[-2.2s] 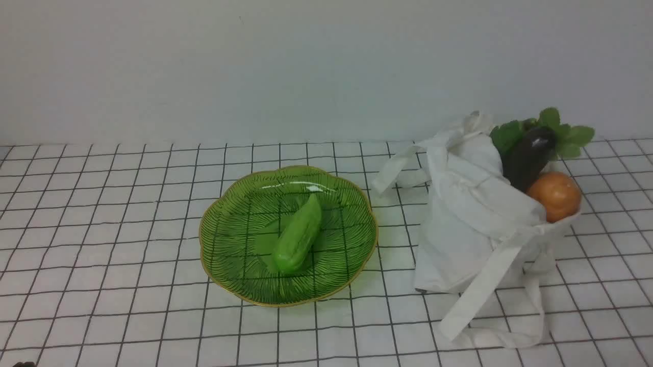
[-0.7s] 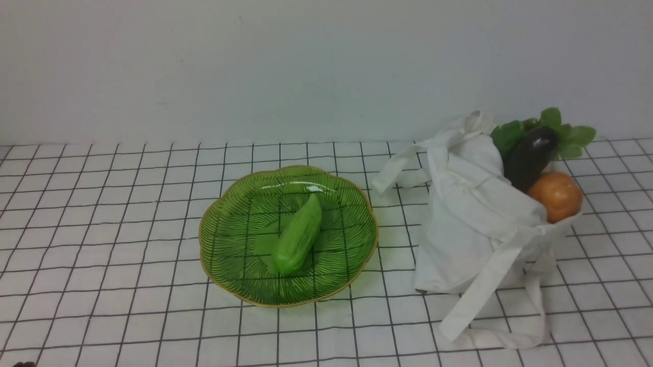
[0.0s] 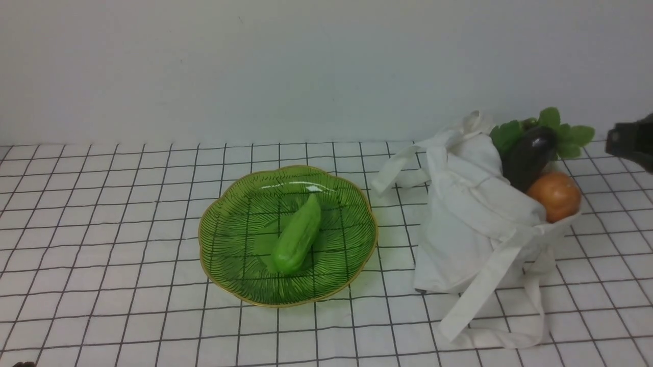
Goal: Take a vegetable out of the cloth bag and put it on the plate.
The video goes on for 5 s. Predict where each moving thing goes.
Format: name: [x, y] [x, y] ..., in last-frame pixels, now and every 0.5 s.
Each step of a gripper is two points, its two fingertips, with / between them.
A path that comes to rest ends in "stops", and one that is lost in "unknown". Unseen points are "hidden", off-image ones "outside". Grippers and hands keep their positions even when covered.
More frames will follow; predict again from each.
white radish with green leaves: [527, 167] [527, 167] [554, 150] [582, 133] [580, 124] [542, 139] [520, 157] [523, 159] [527, 157] [530, 154] [532, 151]
dark purple eggplant: [520, 170] [520, 170] [531, 146] [542, 123] [538, 118] [512, 138] [493, 159] [486, 150] [448, 144] [408, 150] [368, 156]
dark leafy greens: [507, 140] [507, 140] [508, 142] [508, 145] [507, 147] [493, 142] [482, 139] [486, 141] [493, 143] stops
robot's right gripper: [614, 141]/[618, 141] [522, 145]/[560, 150] [518, 145]/[546, 147] [559, 76]/[592, 76] [568, 61]/[602, 60] [526, 88]/[555, 89] [498, 128]/[524, 131] [490, 142]/[523, 147] [501, 136]/[511, 138] [426, 133]/[441, 127] [457, 139]/[475, 132]

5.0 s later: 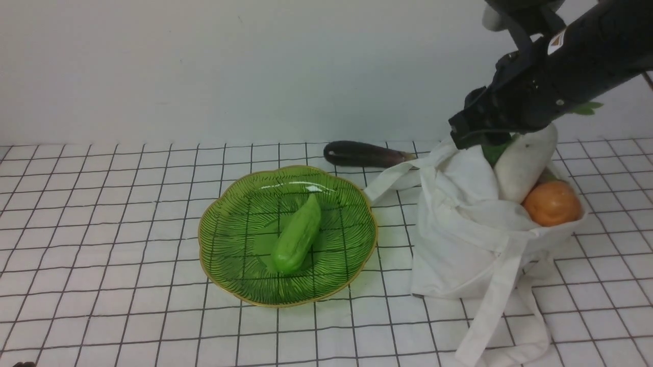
white radish with green leaves: [532, 151] [532, 151] [532, 151] [532, 151] [532, 151] [532, 151] [542, 137] [523, 97] [320, 205] [323, 229] [321, 236]
light green gourd: [298, 236] [298, 236] [298, 236] [298, 236] [298, 236] [298, 236] [298, 236] [298, 236] [296, 235] [288, 231] [284, 228]
robot's right gripper: [457, 139]/[475, 132] [528, 103]/[534, 101] outside outside [589, 100]/[589, 100] [535, 124]/[563, 128] [515, 137]/[550, 142] [536, 4]/[578, 11] [297, 190]/[330, 181] [305, 210]/[342, 202] [327, 162]/[367, 146]

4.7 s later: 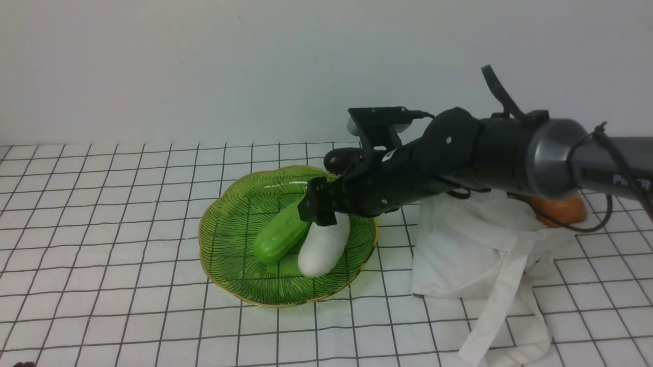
robot's right gripper: [303, 214]/[346, 205] [403, 56]/[432, 45] outside outside outside outside outside stops

